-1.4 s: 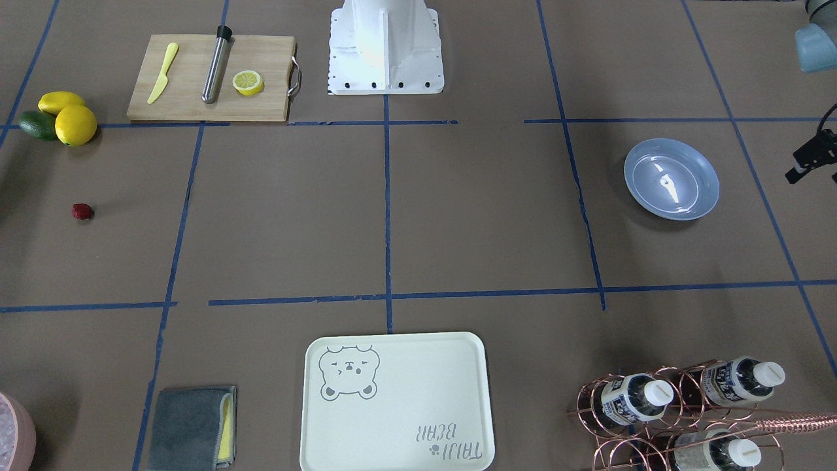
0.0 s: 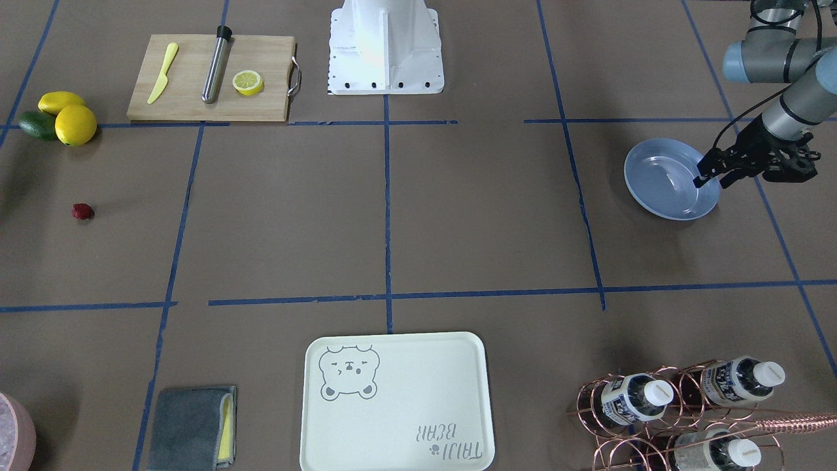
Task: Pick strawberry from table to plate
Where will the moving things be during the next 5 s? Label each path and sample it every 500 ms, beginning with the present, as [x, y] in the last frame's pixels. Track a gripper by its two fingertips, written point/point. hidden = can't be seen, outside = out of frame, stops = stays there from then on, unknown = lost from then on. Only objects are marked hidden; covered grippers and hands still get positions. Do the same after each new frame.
blue plate: [671, 179] [670, 179] [668, 180] [669, 183] [666, 185] [638, 186] [548, 187] [458, 189] [379, 191] [389, 199] [391, 200]
robot's left gripper: [720, 185]/[696, 184] [712, 186]/[701, 186] [712, 186]/[701, 186] [709, 186]/[705, 186] [705, 181]/[702, 181] [699, 192]/[697, 192] [592, 206]/[590, 207] [451, 176]/[449, 176] [423, 174]/[421, 175] [443, 180]/[434, 182] [480, 174]/[443, 180]

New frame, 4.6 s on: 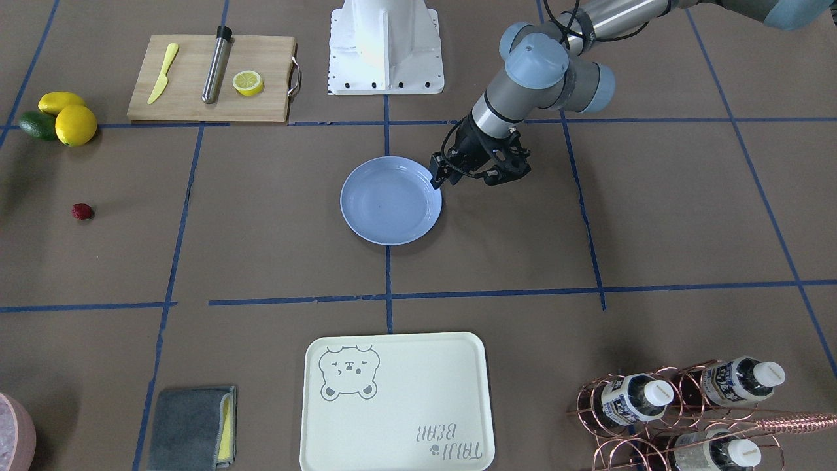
red strawberry: [82, 211] [82, 211] [82, 211] [82, 211] [82, 211] [82, 211] [82, 211] [129, 211] [236, 201] [325, 196] [370, 200]
robot's left gripper: [449, 180]/[435, 183] [489, 174]/[450, 180] [565, 186]/[518, 190] [648, 191]/[593, 194] [660, 194]/[604, 196] [660, 196]/[605, 198] [659, 196]/[604, 198] [688, 202]/[630, 200] [793, 225]/[727, 221] outside/[794, 217] outside/[811, 214]
robot's right gripper: outside outside [22, 217]/outside [89, 214]/[42, 218] [104, 211]/[59, 214] [106, 211]/[70, 214] [101, 212]/[84, 214] [135, 211]/[118, 214] [247, 212]/[231, 215] [354, 194]/[337, 197] [396, 204]/[381, 207]

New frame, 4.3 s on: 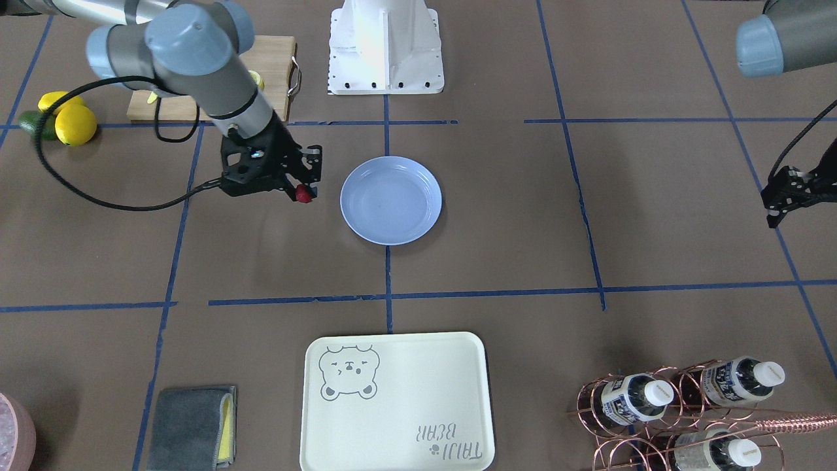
red strawberry: [303, 194] [348, 198] [389, 202] stops
robot's left gripper: outside/[772, 223] outside/[807, 214] outside/[813, 214] outside/[815, 214] outside/[821, 211] outside outside stops
robot's right gripper: [315, 198]/[298, 201] [384, 200]/[368, 203] [399, 205]/[384, 207] [414, 200]/[379, 204] [362, 204]/[313, 209] [207, 218]/[148, 230] [19, 228]/outside outside outside outside outside

